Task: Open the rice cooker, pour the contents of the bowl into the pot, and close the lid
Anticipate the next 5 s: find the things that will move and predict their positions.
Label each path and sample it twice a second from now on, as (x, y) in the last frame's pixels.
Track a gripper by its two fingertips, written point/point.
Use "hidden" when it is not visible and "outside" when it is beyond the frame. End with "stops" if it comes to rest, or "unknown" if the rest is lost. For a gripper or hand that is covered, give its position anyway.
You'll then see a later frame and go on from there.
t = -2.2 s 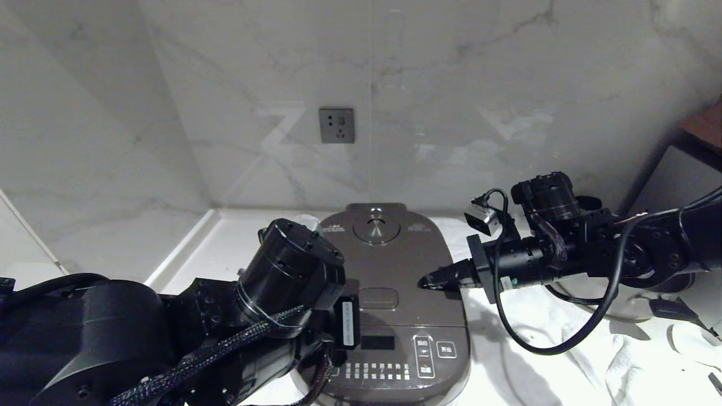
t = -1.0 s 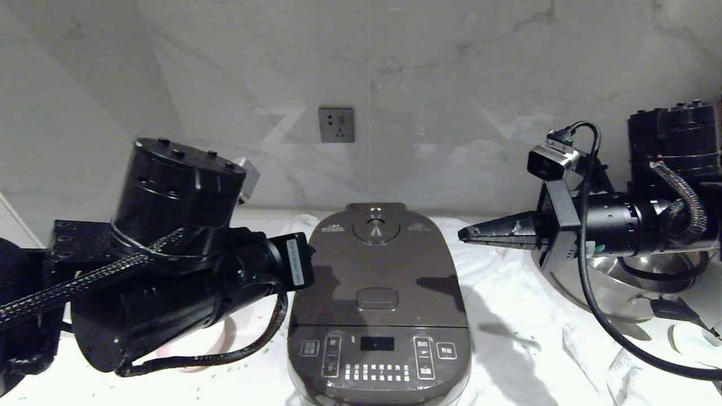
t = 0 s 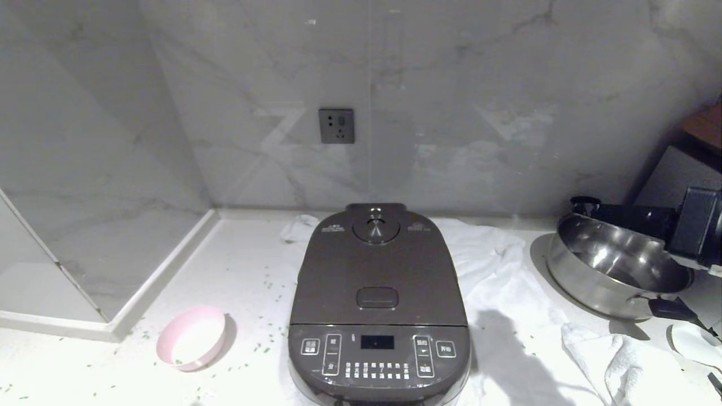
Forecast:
robot's right gripper: (578, 210)/(579, 211) (586, 229)/(586, 229) (554, 300)/(554, 299) (513, 326)/(513, 326) (469, 333)/(469, 333) (478, 360)/(480, 360) (456, 335)/(457, 335) (438, 339)/(439, 339) (433, 336)/(434, 335) (431, 343)/(432, 343) (437, 344)/(438, 344)

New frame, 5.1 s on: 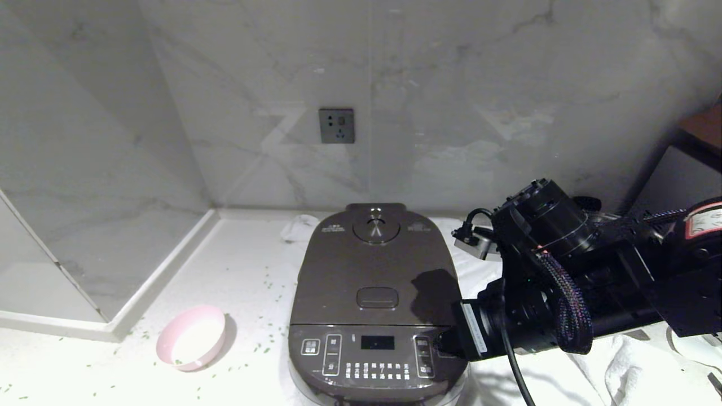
robot's right gripper: (438, 347)/(439, 347) (438, 359)/(440, 359) (449, 313)/(450, 313) (550, 238)/(551, 238) outside outside outside outside outside stops

